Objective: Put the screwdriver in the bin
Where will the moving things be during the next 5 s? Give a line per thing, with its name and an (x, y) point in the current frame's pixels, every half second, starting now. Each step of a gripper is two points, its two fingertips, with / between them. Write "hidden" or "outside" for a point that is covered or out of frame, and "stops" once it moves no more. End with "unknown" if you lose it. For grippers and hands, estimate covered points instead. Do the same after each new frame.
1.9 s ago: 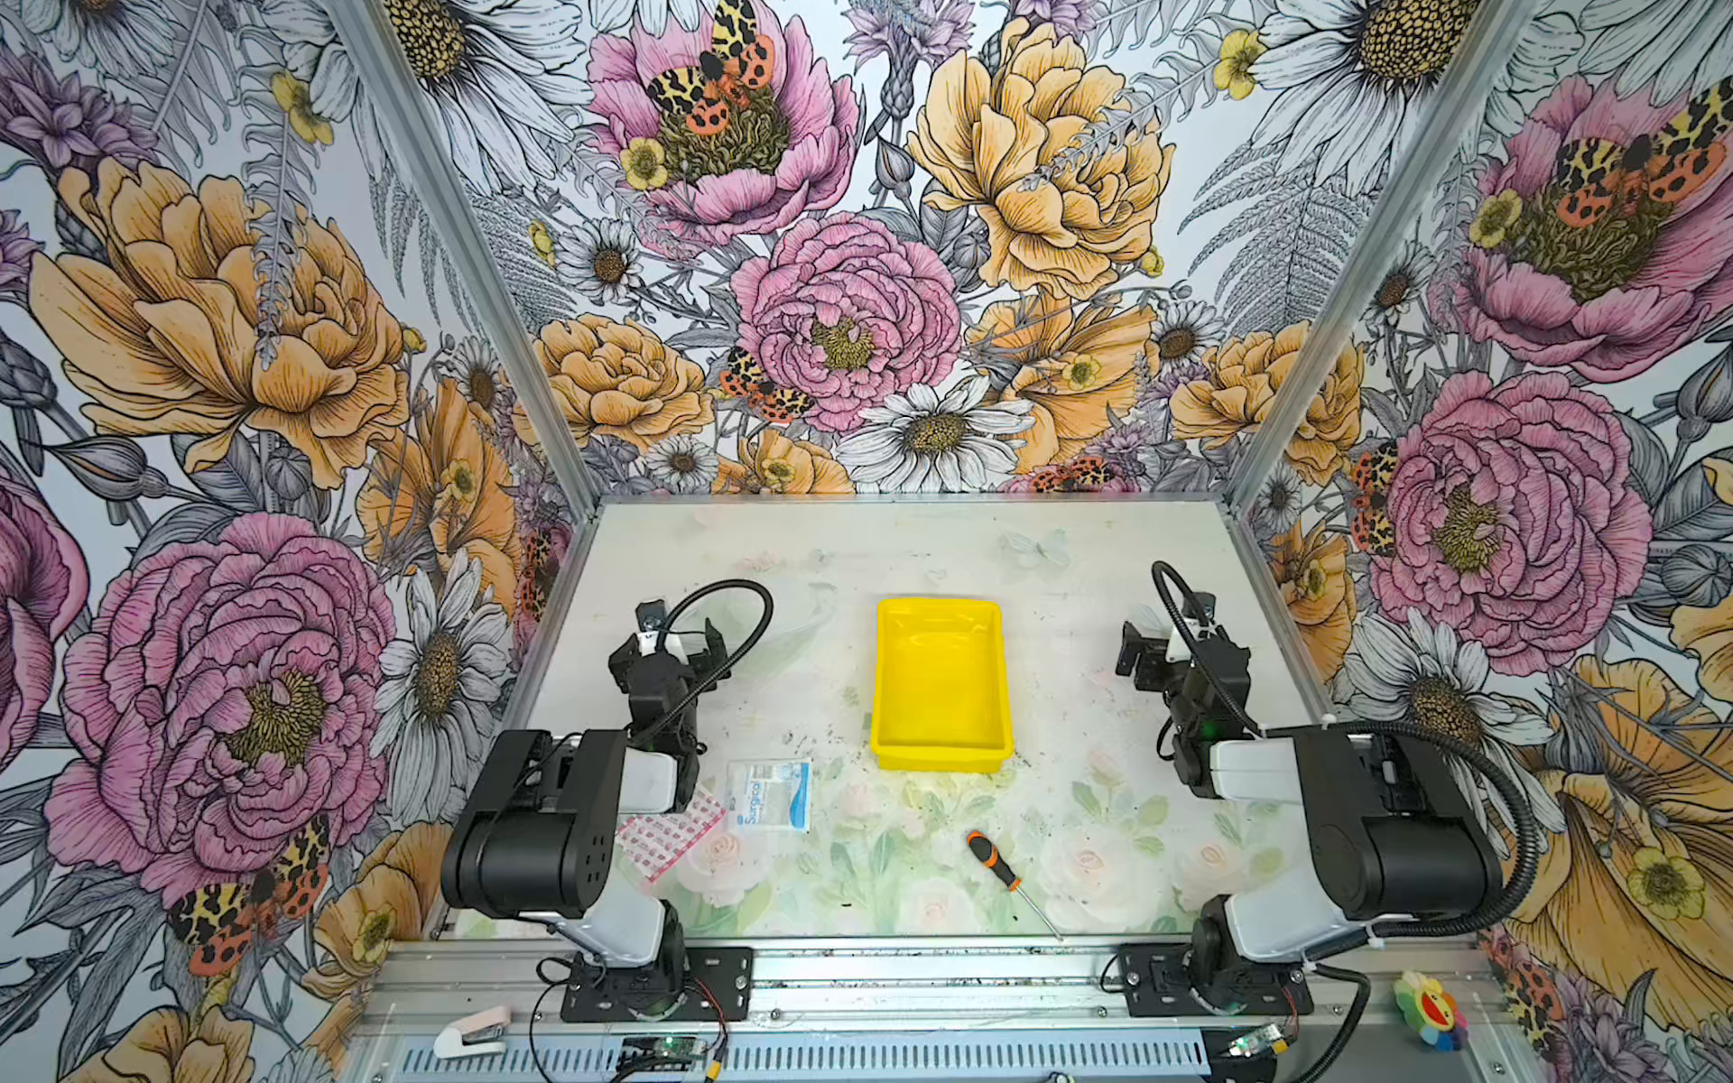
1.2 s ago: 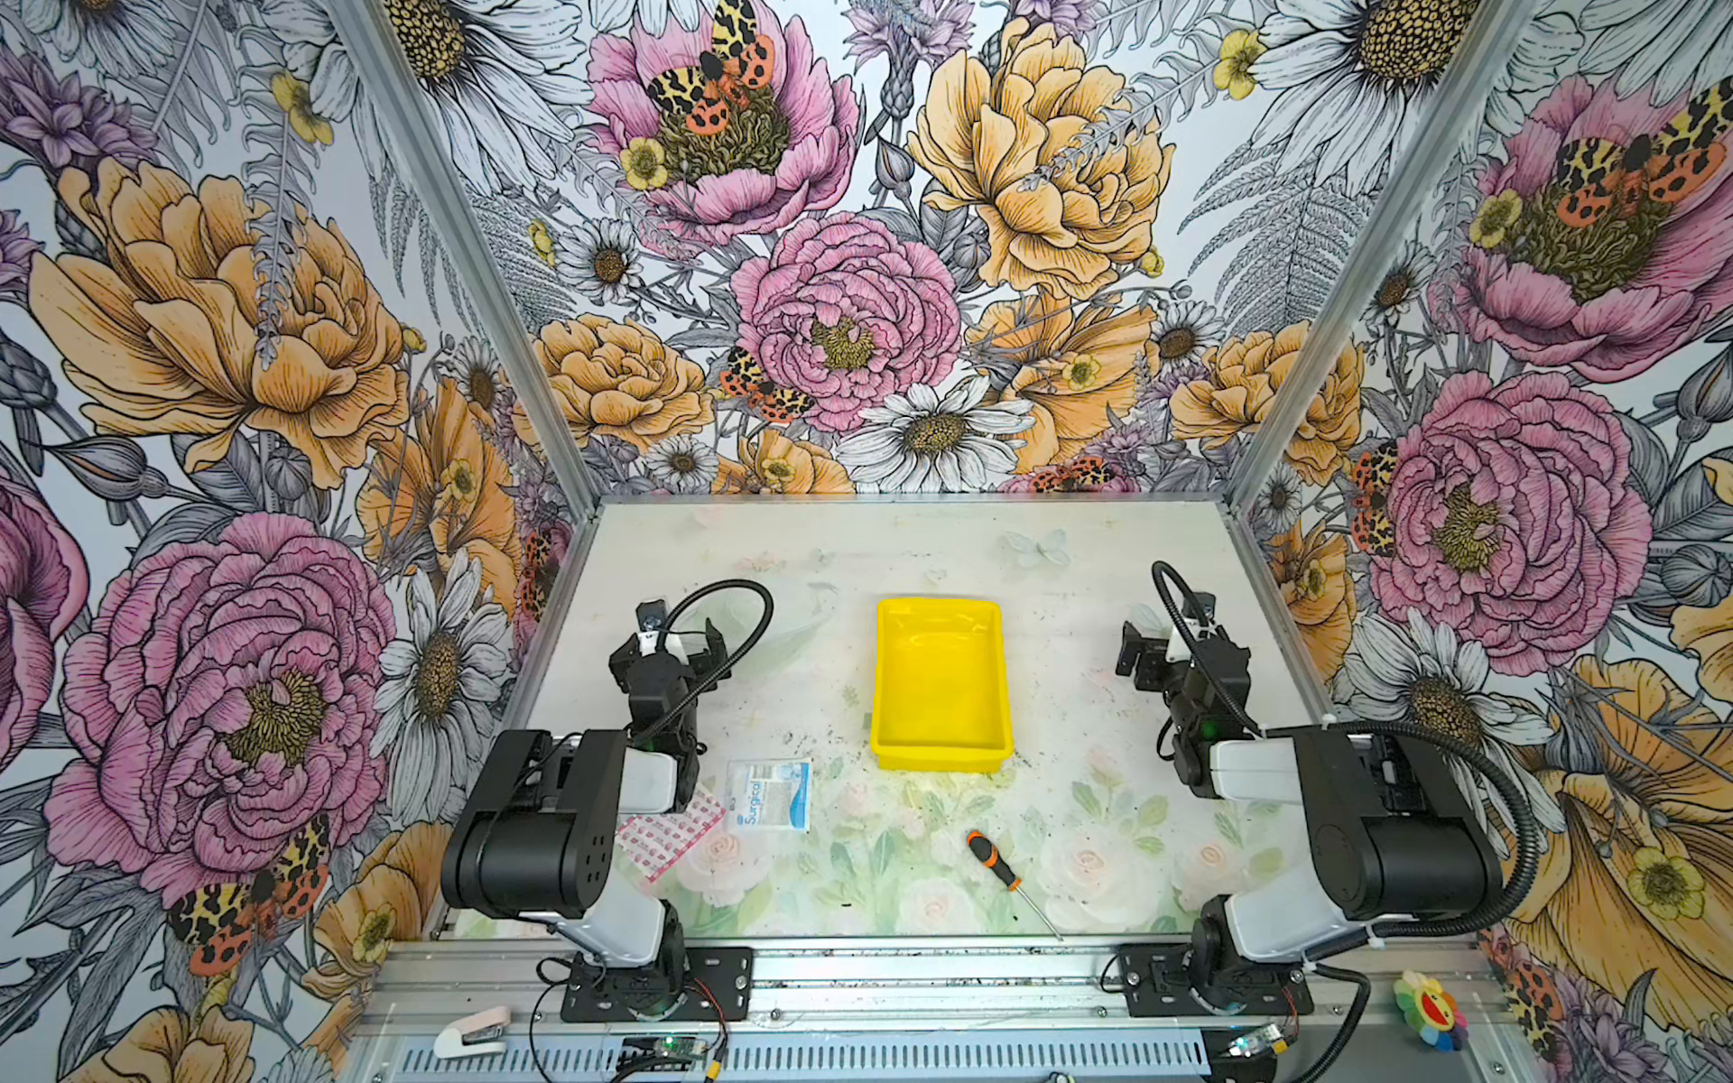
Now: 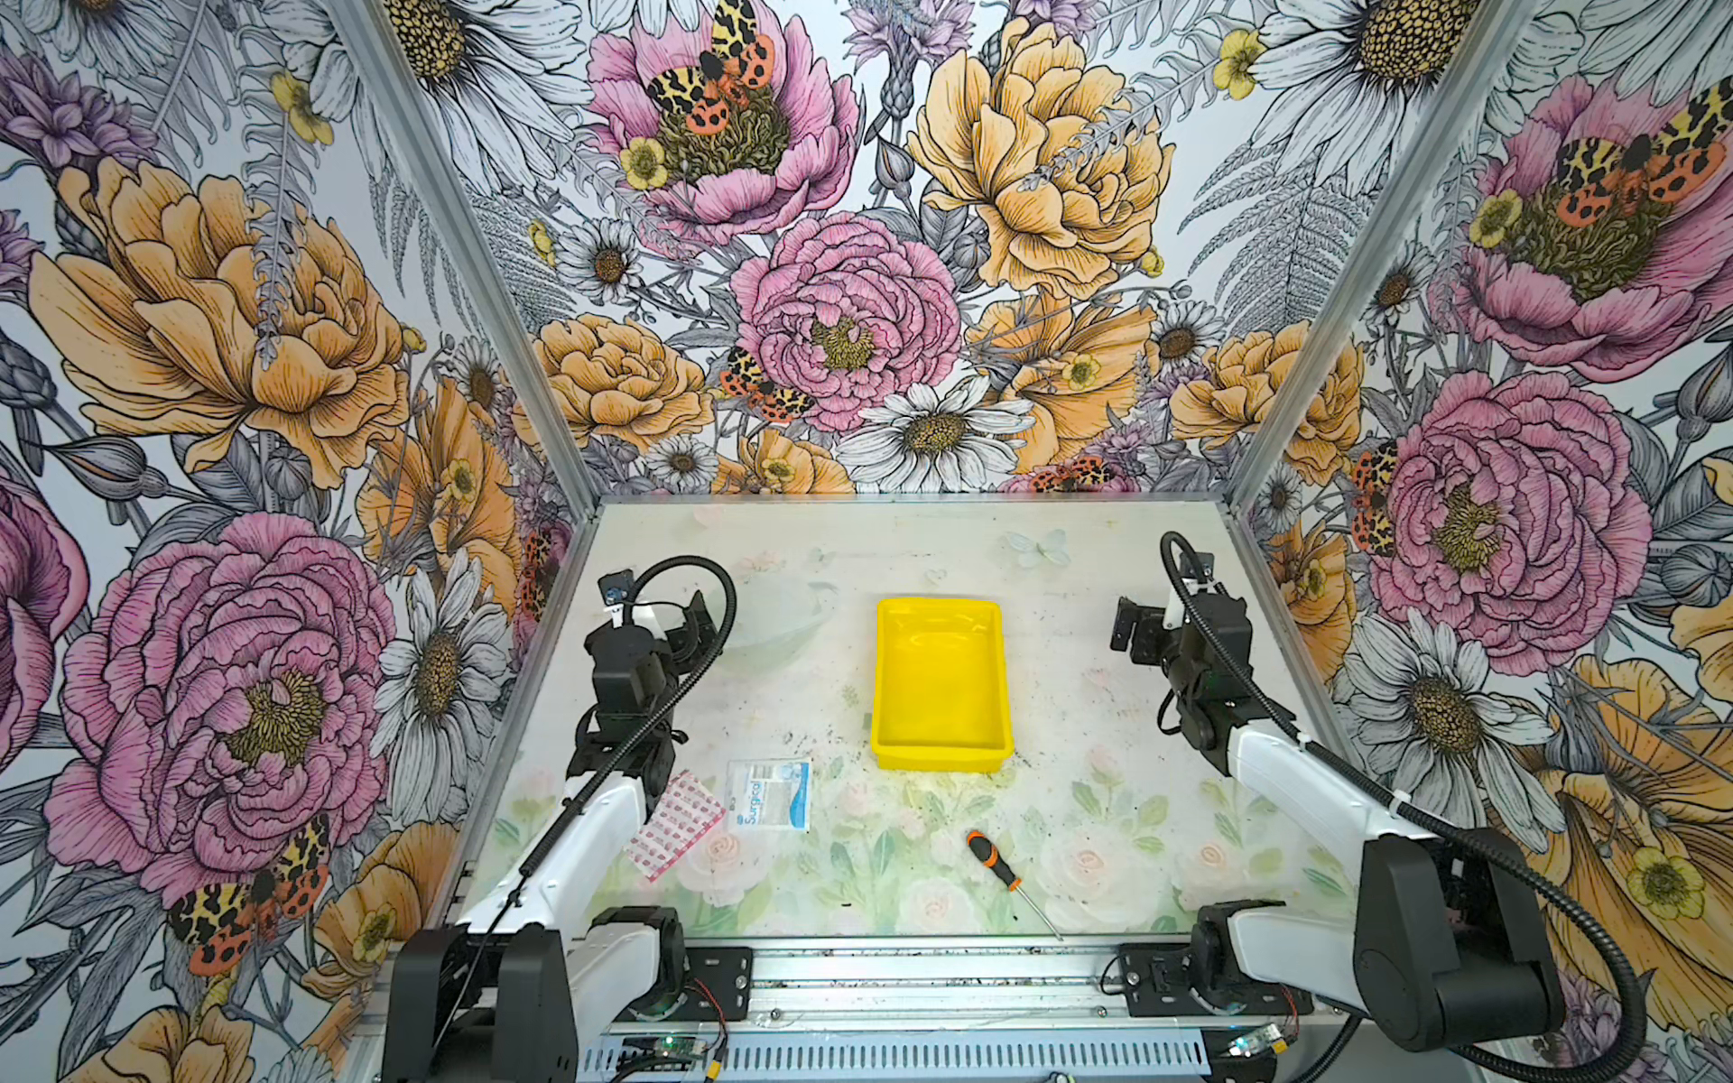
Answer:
orange and black screwdriver: (1002, 866) (1002, 866) (1002, 866) (1002, 866) (1002, 866) (1002, 866) hidden (1002, 861) (1000, 848) (981, 800) (975, 719)
left gripper: (612, 620)/(699, 596) (704, 644)/(777, 642) (728, 653)/(799, 653) (751, 662)/(820, 664) (760, 669)/(827, 673) (757, 674)/(824, 678) (755, 675)/(819, 678) (755, 674)/(818, 679) (755, 674)/(820, 680) (755, 674)/(819, 680) (772, 677)/(839, 688)
right gripper: (1121, 601)/(1189, 606) (1059, 671)/(1116, 666) (1027, 750)/(1076, 737) (996, 829)/(1037, 808) (984, 869)/(1021, 845) (987, 876)/(1020, 854) (990, 873)/(1015, 857) (991, 867)/(1013, 854) (989, 853)/(1011, 840) (972, 807)/(994, 793) (964, 722)/(987, 710)

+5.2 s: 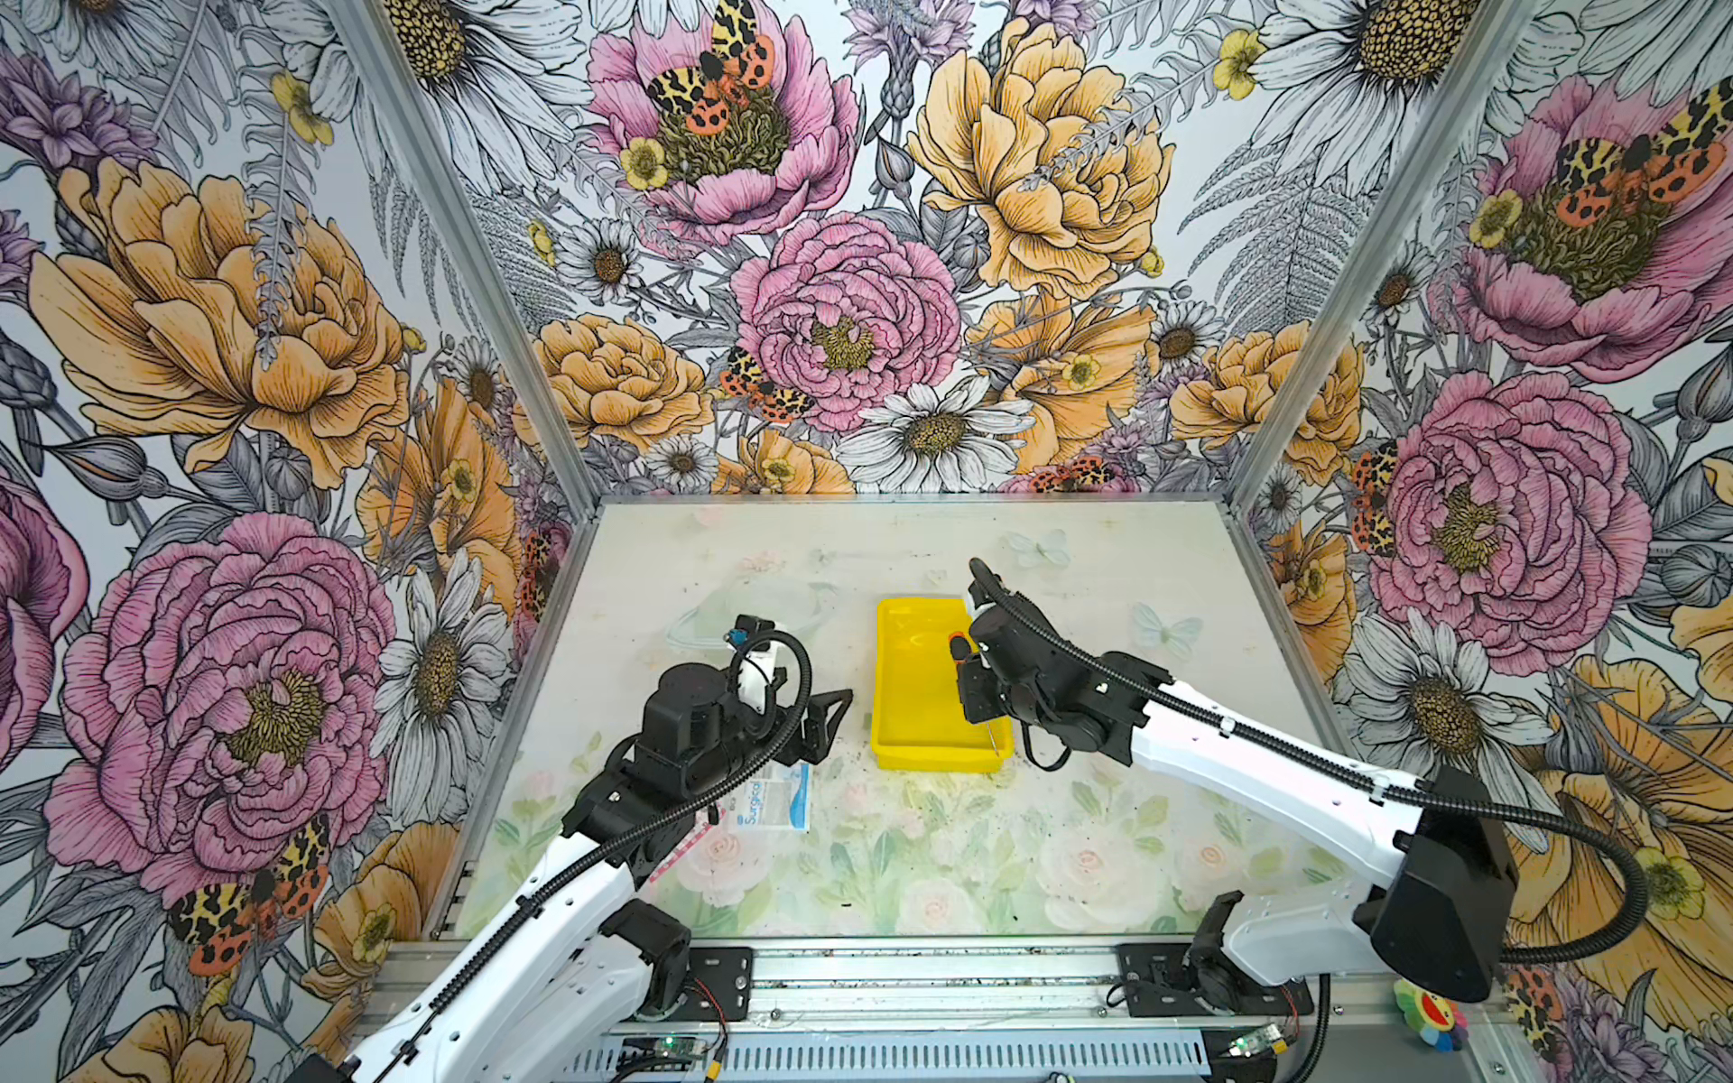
orange and black screwdriver: (978, 680) (961, 666) (948, 672) (940, 682) (937, 685) stops
left gripper: (783, 680)/(853, 693) (805, 685)/(871, 700) (808, 684)/(873, 699) (804, 682)/(869, 696) (802, 680)/(866, 693) (799, 680)/(864, 690) (796, 682)/(859, 693) (724, 681)/(788, 674) (624, 677)/(699, 659) (617, 670)/(700, 655) (619, 651)/(706, 630)
right gripper: (964, 680)/(988, 669) (946, 663)/(970, 652) (932, 666)/(956, 655) (923, 674)/(948, 663) (921, 674)/(950, 661) (921, 674)/(959, 658) (921, 651)/(966, 638) (1011, 648)/(1068, 642) (1127, 683)/(1186, 685) (1138, 666)/(1203, 669) (1129, 632)/(1197, 637)

